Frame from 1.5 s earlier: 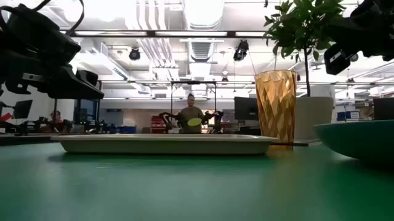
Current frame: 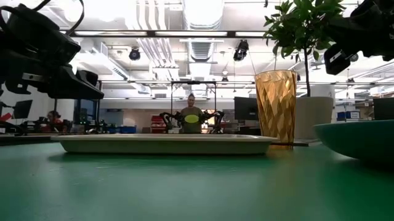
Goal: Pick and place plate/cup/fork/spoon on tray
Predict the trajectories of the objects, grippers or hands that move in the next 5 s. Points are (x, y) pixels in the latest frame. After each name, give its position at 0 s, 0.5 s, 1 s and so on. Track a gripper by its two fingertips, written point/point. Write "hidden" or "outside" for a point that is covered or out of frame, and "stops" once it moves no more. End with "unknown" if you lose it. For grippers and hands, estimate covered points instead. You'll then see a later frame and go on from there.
robot's left gripper: (99, 99)/(99, 99) (99, 99)/(99, 99) (99, 99)/(99, 99) (103, 99)/(103, 99) (115, 55)/(115, 55) (119, 24)/(119, 24) outside (219, 8)/(219, 8) (250, 29)/(250, 29) (268, 28)/(268, 28) (264, 46)/(265, 45)
robot's right gripper: (327, 33)/(325, 34) (327, 33)/(325, 34) (327, 32)/(325, 33) (327, 30)/(325, 31) (327, 23)/(326, 24) outside outside outside outside outside outside

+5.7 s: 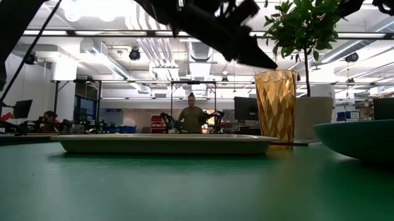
amber faceted cup: (276, 108) (274, 106) (272, 103) (234, 104) (187, 106) (156, 109) (152, 113) stops
robot's left gripper: (266, 64)/(269, 65) (267, 71)/(269, 72) (269, 69)/(269, 69) (237, 25)/(237, 25) (183, 67)/(183, 67) (164, 85)/(164, 85) (160, 89)/(160, 89) (159, 90)/(162, 90) (161, 67)/(165, 66) (179, 35)/(181, 32) (196, 5)/(198, 1)
robot's right gripper: outside outside outside outside outside outside outside outside outside (322, 10)/(320, 11) (329, 40)/(327, 42)

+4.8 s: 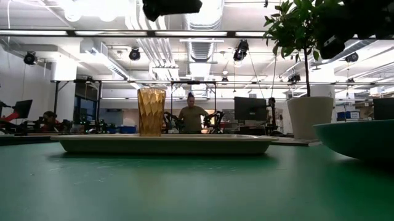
teal plate: (368, 141) (368, 141) (368, 141) (368, 141) (368, 141) (365, 140) (338, 133) (259, 110) (180, 88) (161, 115) (161, 127)
robot's left gripper: (196, 10)/(198, 6) (191, 6)/(193, 3) outside (158, 1)/outside (158, 3)/(158, 0) (158, 3)/(158, 0) outside outside outside outside outside
robot's right gripper: (320, 27)/(318, 29) (336, 65)/(334, 67) (329, 100)/(328, 101) (324, 103)/(322, 104) (343, 118)/(328, 124) (347, 138)/(341, 139) (346, 108)/(346, 108) (261, 40)/(261, 40) (202, 70)/(202, 70) (188, 104)/(188, 104) (189, 118)/(189, 118)

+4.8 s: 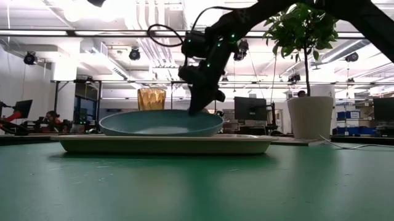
metal fork: (361, 145) (361, 145) (361, 145) (361, 145) (361, 145) (361, 145) (361, 145) (361, 145) (361, 146) (356, 140) (335, 114)
robot's left gripper: outside outside outside outside (142, 5)/(141, 2) stops
robot's right gripper: (189, 116)/(189, 116) (186, 122)/(187, 122) (185, 96)/(188, 98) (202, 62)/(203, 64) (278, 83)/(279, 85) (368, 122)/(369, 122) (375, 132)/(376, 132) (372, 142)/(373, 140) (364, 153)/(364, 151) (359, 152)/(359, 152) (325, 117)/(325, 117)

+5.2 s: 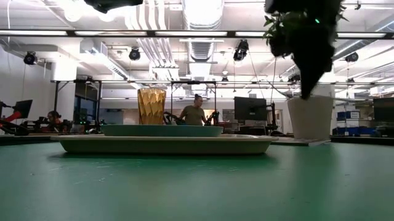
metal fork: (320, 98) (254, 71) (212, 84) (206, 112) (209, 128) (209, 131) hidden hidden hidden hidden hidden
robot's left gripper: (141, 1)/outside outside outside outside outside outside outside outside outside (128, 2)/outside (111, 59)/(112, 54)
robot's right gripper: (300, 99)/(300, 99) (232, 72)/(232, 72) (197, 79)/(197, 79) (193, 108)/(193, 108) (193, 125)/(193, 125) (191, 127)/(191, 127) (189, 131)/(189, 131) (191, 133)/(191, 132) (191, 127)/(191, 125) (186, 100)/(186, 100) (186, 64)/(186, 64)

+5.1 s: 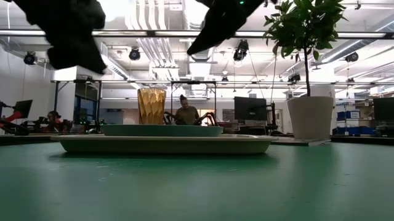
metal spoon: hidden hidden hidden hidden hidden hidden (135, 48) (151, 42) (159, 41) stops
robot's left gripper: (102, 72)/(103, 67) outside outside outside outside outside (123, 45)/(123, 45) (155, 37)/(155, 37) (159, 37)/(159, 37) (162, 39)/(162, 39) (163, 39)/(163, 39)
robot's right gripper: (187, 54)/(186, 54) (196, 47)/(196, 47) (197, 50)/(197, 50) (198, 52)/(198, 52) (199, 54)/(199, 54) (200, 57)/(200, 57) (194, 47)/(194, 47) (177, 27)/(177, 29) (170, 17)/(174, 24) (161, 18)/(166, 23) (163, 22)/(163, 23)

